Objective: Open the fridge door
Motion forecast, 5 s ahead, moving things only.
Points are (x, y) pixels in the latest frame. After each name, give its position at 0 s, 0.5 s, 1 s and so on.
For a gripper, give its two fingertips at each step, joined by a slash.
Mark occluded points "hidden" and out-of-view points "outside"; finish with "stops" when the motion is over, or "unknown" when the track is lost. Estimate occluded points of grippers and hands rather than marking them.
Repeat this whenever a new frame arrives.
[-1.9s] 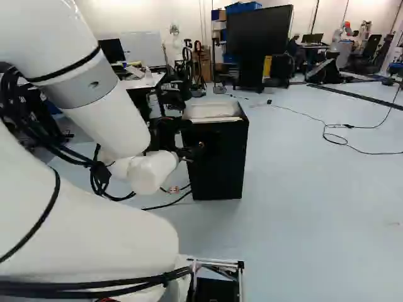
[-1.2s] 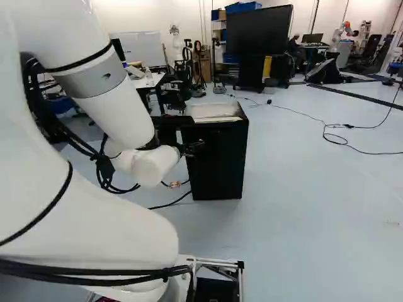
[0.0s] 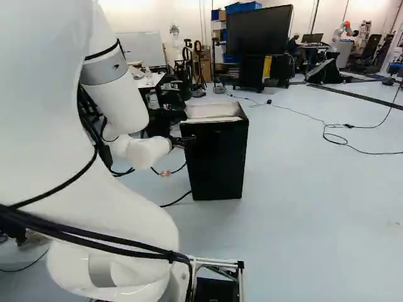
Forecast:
robot's right gripper: (169, 135)/(194, 138) (165, 135)/(190, 138) (163, 133)/(187, 138) (161, 131)/(184, 138) (160, 130)/(181, 137) (161, 127)/(180, 137) (166, 125)/(183, 136) (169, 123)/(184, 135) (169, 124)/(185, 133) stops

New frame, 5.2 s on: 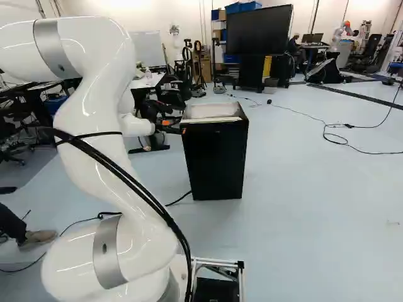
black mini fridge door: (215, 160) (215, 160) (215, 160) (215, 160) (215, 160) (215, 160) (216, 162) (216, 165) (218, 169) (224, 175) (230, 180)
robot's right gripper: (170, 124)/(186, 131) (172, 123)/(188, 130) (174, 122)/(190, 130) (176, 123)/(192, 131) (179, 124)/(194, 133) (182, 125)/(196, 135) (182, 128)/(196, 138) (184, 135)/(196, 148) (193, 142)/(201, 158) (205, 148)/(211, 168) (209, 151)/(214, 171)

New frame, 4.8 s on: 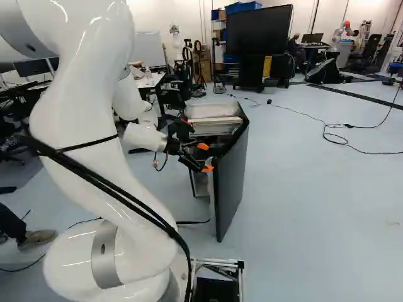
black mini fridge door: (229, 179) (233, 181) (234, 182) (235, 182) (242, 183) (251, 183) (260, 183) (267, 181) (271, 180) stops
robot's right gripper: (209, 150)/(214, 171) (212, 152)/(215, 174) (220, 156)/(220, 178) (230, 157)/(226, 179) (242, 155)/(234, 178) (253, 154)/(243, 175) (263, 153)/(251, 174) (274, 150)/(260, 170) (281, 149)/(266, 169) (275, 147)/(265, 168) (265, 140)/(264, 162)

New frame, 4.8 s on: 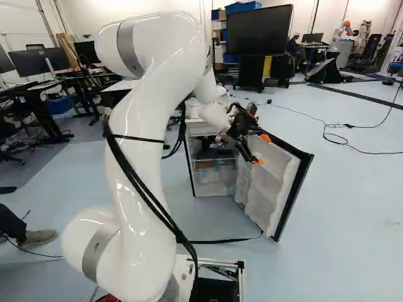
robot's right gripper: (270, 143)/(265, 165) (257, 136)/(261, 157) (244, 133)/(254, 151) (233, 133)/(249, 147) (232, 132)/(248, 147) (228, 131)/(246, 144) (220, 130)/(241, 141) (208, 131)/(231, 139) (193, 135)/(218, 140) (182, 139)/(209, 142) (175, 143)/(203, 144)

